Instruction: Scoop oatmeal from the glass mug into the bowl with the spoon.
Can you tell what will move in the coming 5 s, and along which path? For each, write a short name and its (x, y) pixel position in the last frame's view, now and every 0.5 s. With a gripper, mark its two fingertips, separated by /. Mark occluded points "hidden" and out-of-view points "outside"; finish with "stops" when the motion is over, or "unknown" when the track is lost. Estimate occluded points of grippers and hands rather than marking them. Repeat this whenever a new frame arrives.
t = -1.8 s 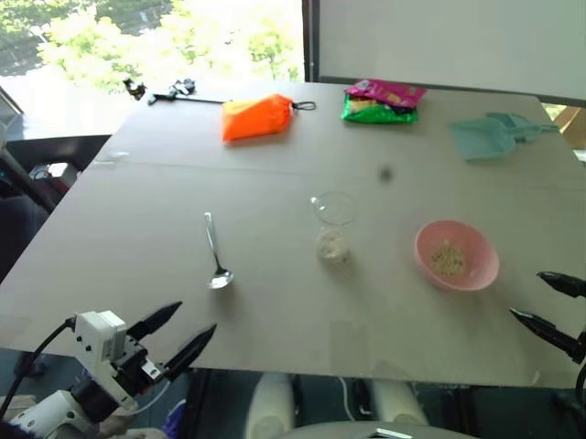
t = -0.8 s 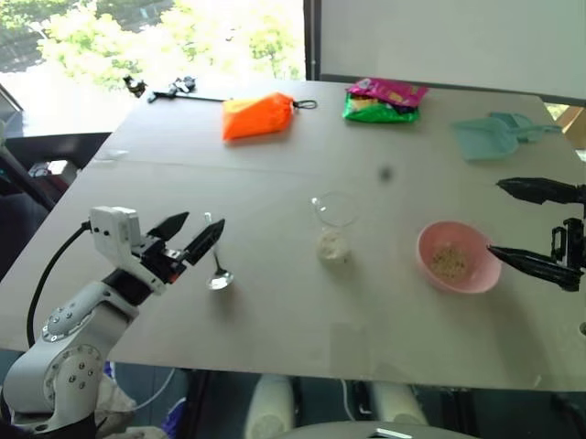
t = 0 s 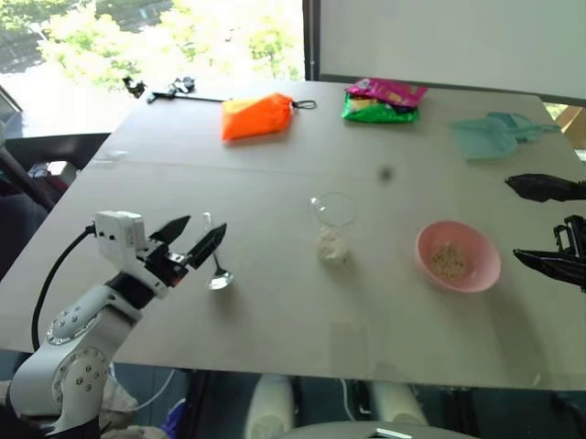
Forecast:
metal spoon: (217, 254) (217, 254) (217, 254) (214, 252) (199, 241) (208, 182) (281, 114) (343, 100) (343, 100) (350, 99) (407, 105)
left gripper: (190, 215)/(227, 223) (186, 229)/(225, 230) (192, 239)/(232, 237) (204, 241)/(237, 237) (191, 230)/(208, 230) (203, 175)/(211, 177) (275, 112)/(282, 116) (338, 99)/(342, 106) (336, 99)/(341, 107) (324, 100)/(336, 113) (295, 159)/(317, 180)
right gripper: (504, 181)/(513, 252) (491, 181)/(503, 251) (498, 183)/(507, 250) (498, 182)/(503, 246) (499, 166)/(492, 221) (489, 141)/(468, 182) (434, 106)/(405, 124) (369, 83)/(348, 86) (367, 79)/(353, 84) (374, 74)/(366, 79) (436, 80)/(430, 85)

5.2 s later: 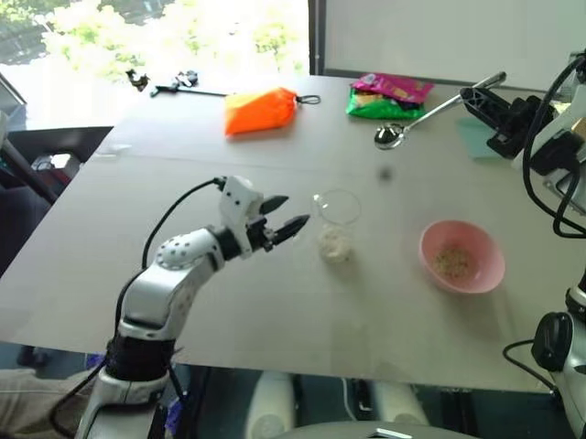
metal spoon: (435, 111) (438, 121) (424, 120) (405, 119) (385, 123) (355, 153) (355, 151) (383, 130) (418, 131) (413, 141) (389, 160)
glass mug: (333, 227) (333, 227) (336, 205) (339, 179) (343, 154) (347, 158) (346, 159) (358, 161) (386, 163) (394, 165) (396, 166)
left gripper: (288, 197)/(309, 216) (309, 184)/(320, 208) (314, 166)/(321, 186) (315, 148)/(320, 159) (318, 129)/(320, 134) (320, 134)/(323, 138) (320, 134)/(323, 138) (330, 134)/(333, 138) (360, 135)/(363, 140) (370, 138)/(372, 143) (373, 139)/(375, 144)
right gripper: (466, 88)/(460, 92) (468, 99)/(462, 103) (452, 98)/(446, 102) (430, 96)/(424, 101) (404, 100)/(398, 104) (364, 133)/(359, 138) (367, 127)/(361, 132) (404, 101)/(399, 106) (444, 100)/(439, 105) (432, 110)/(427, 116) (395, 138)/(389, 144)

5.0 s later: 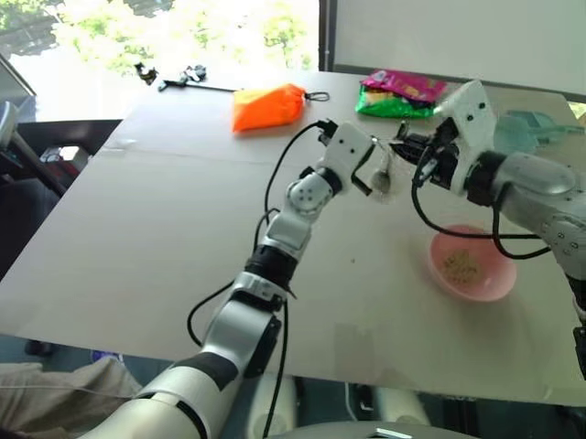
metal spoon: (389, 160) (403, 141) (424, 128) (448, 133) (471, 139) (491, 148) (509, 161) (525, 170) (533, 179) (540, 203) (512, 224)
glass mug: (396, 166) (396, 164) (397, 165) (405, 171) (412, 177) (423, 184) (434, 192) (441, 198) (443, 197) (438, 194) (427, 188)
left gripper: (373, 139)/(375, 144) (371, 136)/(374, 141) (372, 136)/(374, 141) (381, 142)/(384, 146) (390, 147)/(393, 151) (403, 153)/(405, 157) (415, 161)/(417, 165) (424, 167)/(426, 171) (427, 167)/(429, 171) (425, 163)/(427, 167) (413, 156)/(416, 161)
right gripper: (395, 138)/(389, 144) (415, 111)/(409, 117) (448, 90)/(443, 96) (475, 99)/(470, 105) (501, 108)/(497, 114) (526, 118)/(522, 124) (553, 130)/(549, 137) (575, 140)/(572, 148) (584, 146)/(581, 155) outside (534, 195)/(528, 198)

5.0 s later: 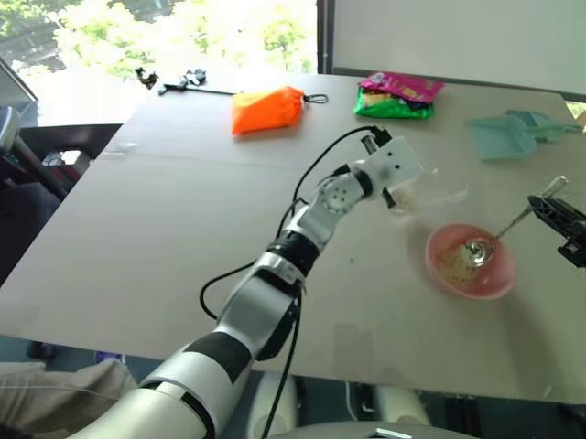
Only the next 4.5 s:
metal spoon: (512, 224) (491, 212) (496, 106) (396, 145) (324, 154) (297, 165) (270, 177) (271, 179) stops
glass mug: (427, 188) (415, 180) (387, 178) (375, 174) (315, 165) (292, 177) (268, 188) stops
left gripper: (413, 156)/(416, 161) (398, 144)/(401, 148) (362, 149)/(364, 154) (348, 147)/(351, 152) (284, 151)/(290, 153) (260, 164)/(266, 166) (235, 177)/(243, 179) (228, 184)/(243, 187) (218, 192)/(243, 197) (211, 207)/(240, 211)
right gripper: (534, 195)/(528, 198) (497, 186)/(492, 191) (533, 68)/(526, 73) (415, 110)/(409, 114) (461, 116)/(433, 138) (491, 172)/(467, 202) (521, 229)/(501, 265) (519, 231)/(501, 270) (515, 238)/(499, 276) (517, 254)/(501, 290)

